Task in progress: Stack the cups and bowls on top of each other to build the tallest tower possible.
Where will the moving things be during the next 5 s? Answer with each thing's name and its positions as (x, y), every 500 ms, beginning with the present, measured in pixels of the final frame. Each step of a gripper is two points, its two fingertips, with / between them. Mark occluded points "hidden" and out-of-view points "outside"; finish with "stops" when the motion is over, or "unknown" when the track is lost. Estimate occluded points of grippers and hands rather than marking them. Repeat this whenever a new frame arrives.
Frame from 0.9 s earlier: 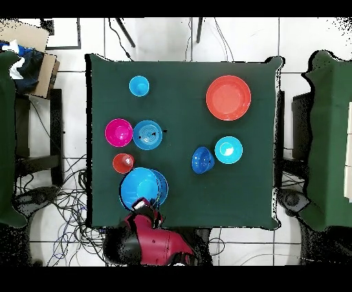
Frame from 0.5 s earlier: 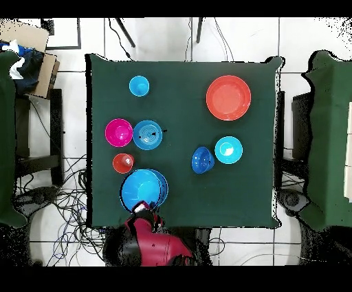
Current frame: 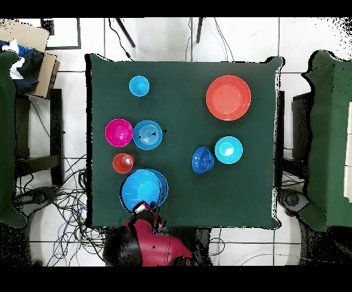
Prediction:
large light blue bowl: (141, 191) (137, 196) (136, 197) (135, 197) (134, 201) (134, 203) (135, 203) (135, 203) (136, 201) (139, 199) (139, 199)
gripper: (155, 203)/(155, 203) (153, 206)/(153, 206) (152, 208)/(152, 208) (151, 208)/(151, 208) (150, 211)/(150, 211) (151, 213)/(151, 213) (151, 212)/(151, 212) (151, 212)/(151, 212) (152, 210)/(152, 210) (154, 208)/(154, 208) (154, 207)/(154, 207)

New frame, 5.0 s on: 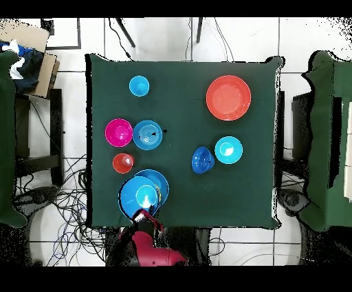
large light blue bowl: (139, 199) (139, 198) (144, 200) (146, 202) (145, 202) (144, 203) (145, 204) (147, 204) stops

